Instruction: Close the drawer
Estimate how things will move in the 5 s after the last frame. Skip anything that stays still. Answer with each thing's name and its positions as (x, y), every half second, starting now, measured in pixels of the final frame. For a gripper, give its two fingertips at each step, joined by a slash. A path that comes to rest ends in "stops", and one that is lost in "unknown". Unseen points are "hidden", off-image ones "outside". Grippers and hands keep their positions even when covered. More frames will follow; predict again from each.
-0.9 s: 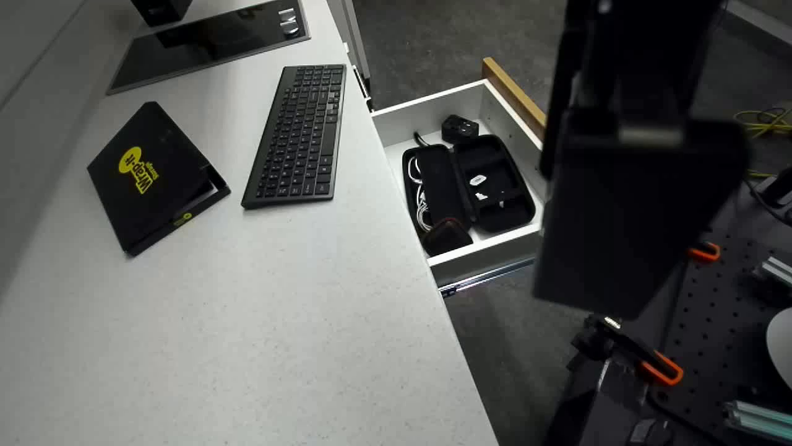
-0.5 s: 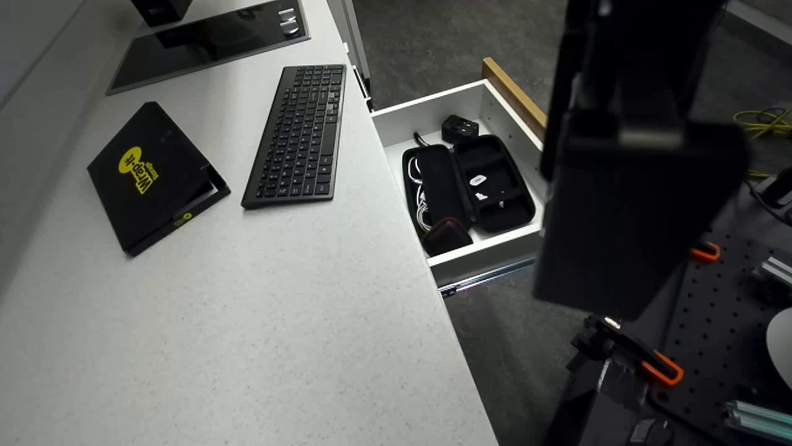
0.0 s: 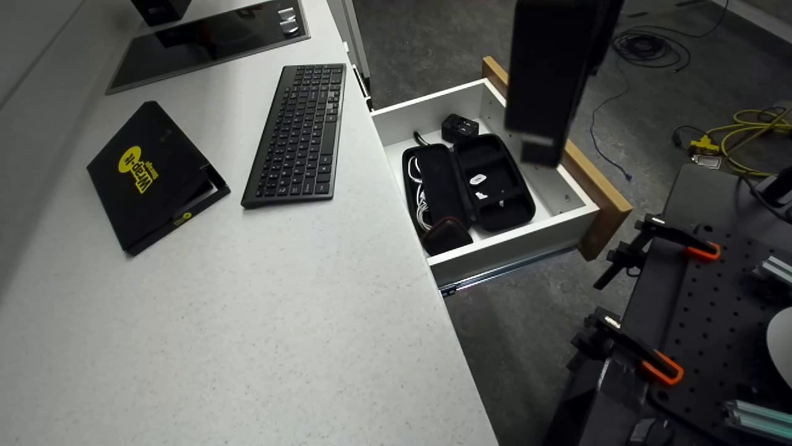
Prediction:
white drawer with wooden front: (495, 177) (495, 177) (495, 177) (495, 177) (495, 177) (495, 177) (481, 181) (439, 194) (423, 199) (415, 201) (403, 205)
black two-finger gripper: (538, 164)/(592, 74) (599, 75)/(655, 42) (614, 68)/(674, 39) (595, 67)/(657, 46) (577, 85)/(635, 71) (561, 107)/(614, 98) (523, 121)/(574, 124) (484, 128)/(533, 128) (469, 134)/(517, 133) (460, 140)/(508, 140) (448, 146)/(496, 147)

